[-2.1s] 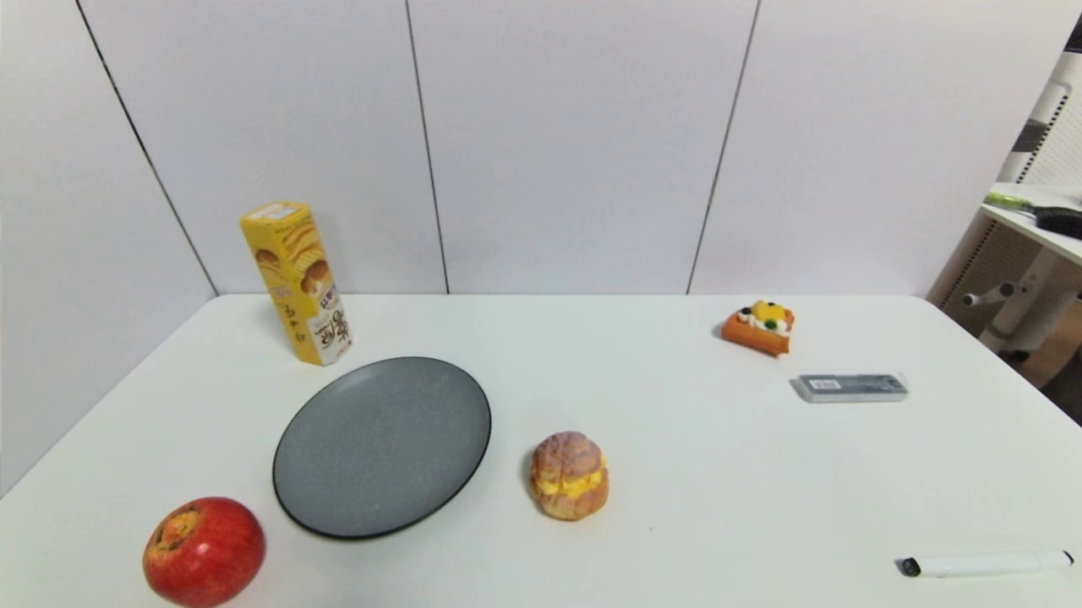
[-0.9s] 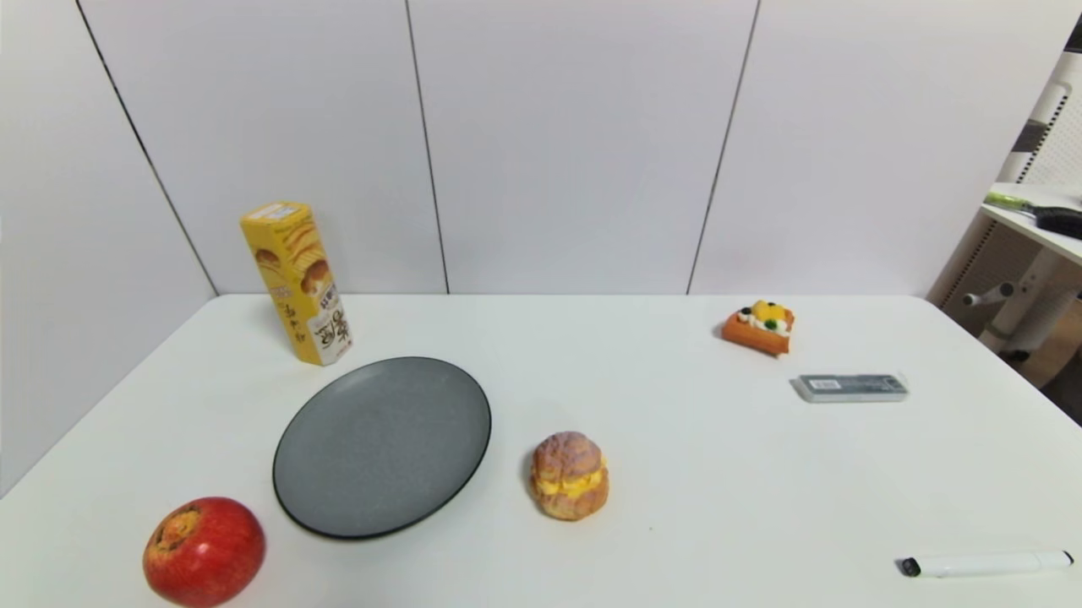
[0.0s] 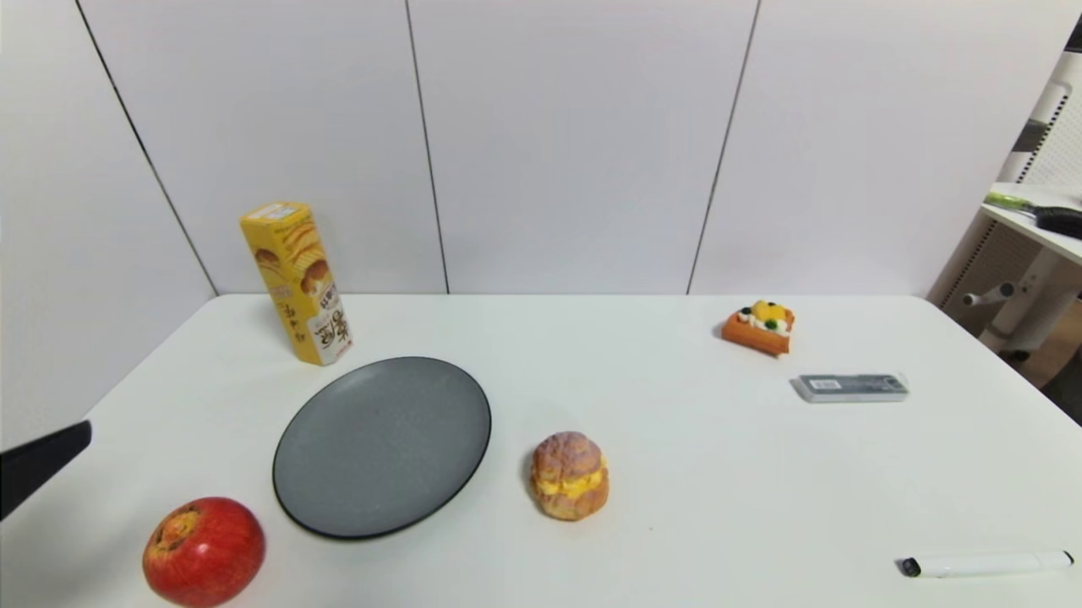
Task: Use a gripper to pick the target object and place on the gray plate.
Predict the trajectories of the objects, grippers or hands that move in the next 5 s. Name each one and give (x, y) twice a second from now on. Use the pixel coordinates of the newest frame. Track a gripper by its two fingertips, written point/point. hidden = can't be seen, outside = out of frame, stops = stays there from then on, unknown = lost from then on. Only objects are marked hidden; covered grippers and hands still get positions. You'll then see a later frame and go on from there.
yellow snack box: (298, 284) (298, 284) (298, 284) (298, 284) (298, 284) (298, 282) (299, 278) (293, 266) (304, 268) (348, 301) (359, 318)
robot's left gripper: outside/(55, 429) (98, 266)/(213, 289) (219, 254)/(306, 265) (237, 246)/(316, 249) (242, 246)/(318, 245) (253, 243)/(326, 243) (279, 245)/(315, 245) (270, 224)/(307, 226) (303, 228)/(342, 235) (347, 255)/(386, 266) (348, 273)/(388, 282)

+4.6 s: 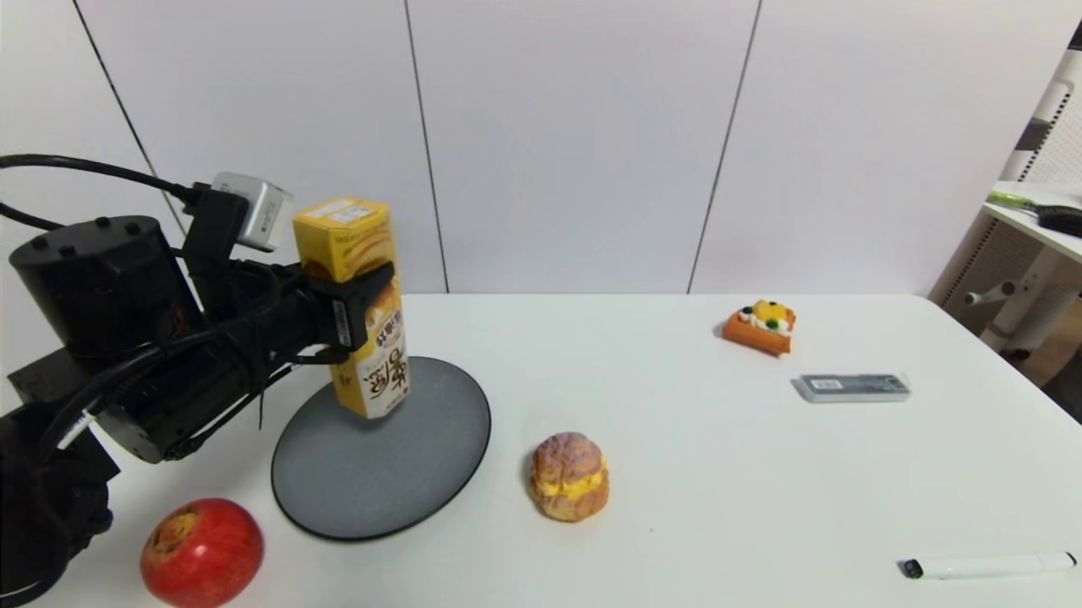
yellow snack box: (357, 307) (360, 320) (363, 333) (365, 341) stops
robot's left gripper: (346, 257)/(386, 267) (349, 281)/(389, 289) (362, 297)/(400, 306) (350, 293)/(413, 308) (283, 303)/(369, 323) (136, 358)/(251, 388) outside/(45, 419) outside/(42, 561) outside outside outside

